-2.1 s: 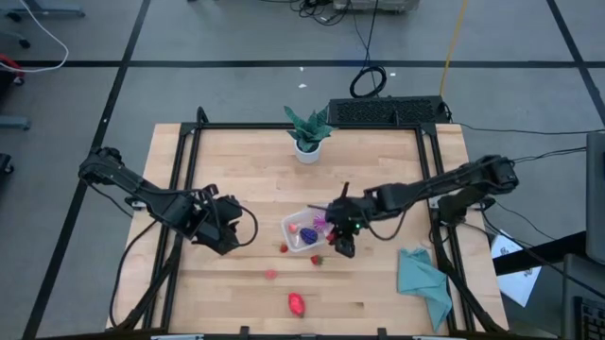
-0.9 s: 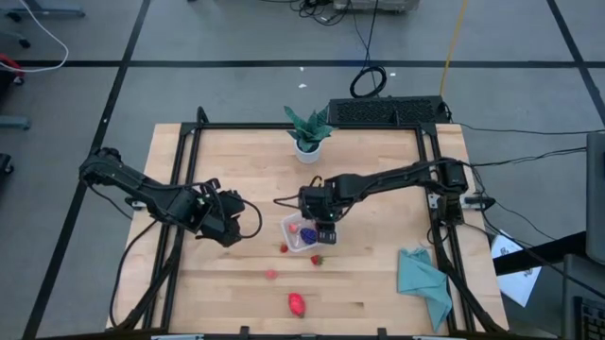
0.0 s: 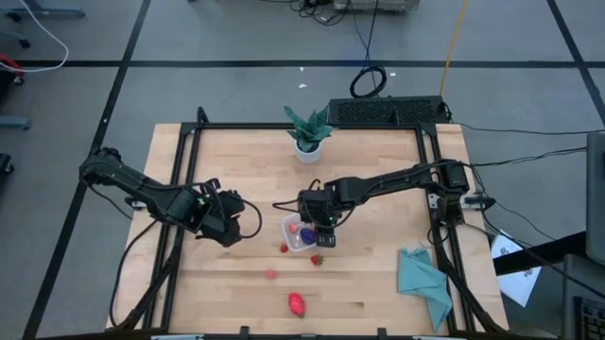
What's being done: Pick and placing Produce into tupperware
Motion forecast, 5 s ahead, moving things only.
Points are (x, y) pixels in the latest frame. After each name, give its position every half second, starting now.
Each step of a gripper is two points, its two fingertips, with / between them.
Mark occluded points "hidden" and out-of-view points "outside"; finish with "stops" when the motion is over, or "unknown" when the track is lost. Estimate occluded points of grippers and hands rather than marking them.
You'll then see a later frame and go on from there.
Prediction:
robot's left gripper: (234, 204)/(239, 215) (234, 204)/(239, 215) (234, 204)/(239, 215) (237, 212)/(242, 224) (259, 239)/(261, 251) (261, 263)/(264, 275) (265, 275)/(267, 287) (267, 276)/(267, 289) (270, 271)/(269, 283) stops
robot's right gripper: (317, 234)/(317, 224) (315, 234)/(315, 223) (302, 231)/(300, 220) (314, 203)/(314, 191) (330, 191)/(331, 178) (336, 189)/(338, 176) stops

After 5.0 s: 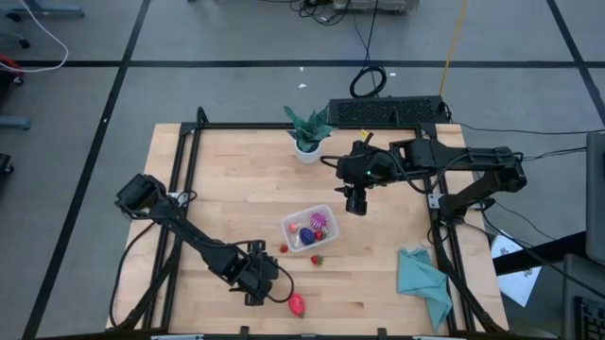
robot's left gripper: (269, 267)/(268, 283) (271, 267)/(271, 282) (271, 268)/(270, 284) (270, 268)/(270, 283) (271, 271)/(271, 280) (271, 271)/(271, 278) (273, 247)/(273, 256) (289, 225)/(289, 232) (297, 229)/(297, 237) (298, 231)/(298, 240) (298, 221)/(297, 235)
robot's right gripper: (336, 189)/(338, 176) (336, 189)/(338, 176) (334, 188)/(336, 176) (333, 188)/(335, 175) (333, 188)/(335, 175) (333, 188)/(335, 175) (337, 177)/(339, 165) (348, 164)/(352, 153) (352, 155)/(356, 144) stops

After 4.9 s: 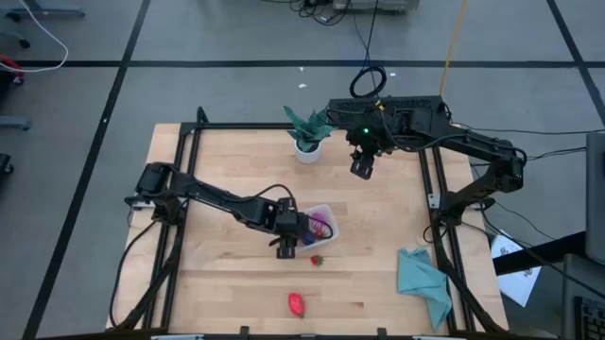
robot's left gripper: (298, 225)/(298, 238) (275, 235)/(276, 249) (255, 249)/(257, 264) (235, 238)/(238, 251) (228, 229)/(233, 242) stops
robot's right gripper: (351, 155)/(356, 144) (352, 155)/(356, 144) (354, 172)/(358, 161) (354, 228)/(356, 216) (340, 274)/(340, 262) (338, 278)/(338, 267) (321, 287)/(320, 277) (312, 285)/(312, 275) (310, 279)/(311, 270) (314, 274)/(317, 263) (316, 276)/(320, 265)

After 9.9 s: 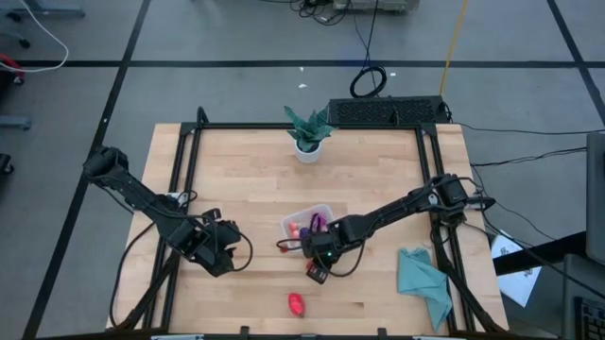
red strawberry with green top: (312, 264) (313, 267) (315, 270) (323, 245) (321, 228) stops
robot's right gripper: (318, 267)/(318, 266) (319, 269)/(319, 269) (321, 272)/(321, 272) (330, 243)/(330, 243) (329, 225)/(329, 225) (328, 229)/(328, 229) stops

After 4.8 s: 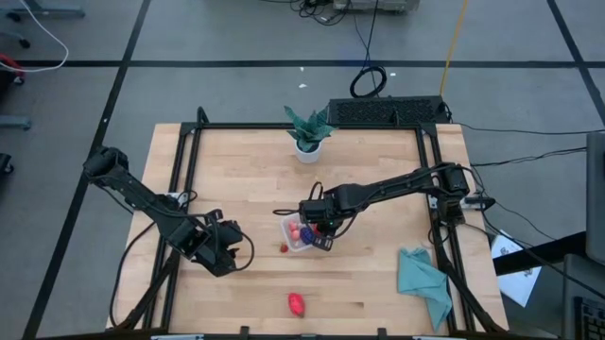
robot's left gripper: (234, 236)/(238, 250) (234, 236)/(238, 250) (234, 236)/(238, 250) (240, 241)/(243, 254) (266, 248)/(267, 262) (278, 244)/(278, 258) (280, 242)/(280, 256) (283, 242)/(284, 255) (284, 244)/(284, 257) stops
robot's right gripper: (324, 228)/(325, 225) (323, 232)/(325, 225) (324, 232)/(326, 225) (330, 244)/(332, 237) (335, 258)/(337, 250) stops

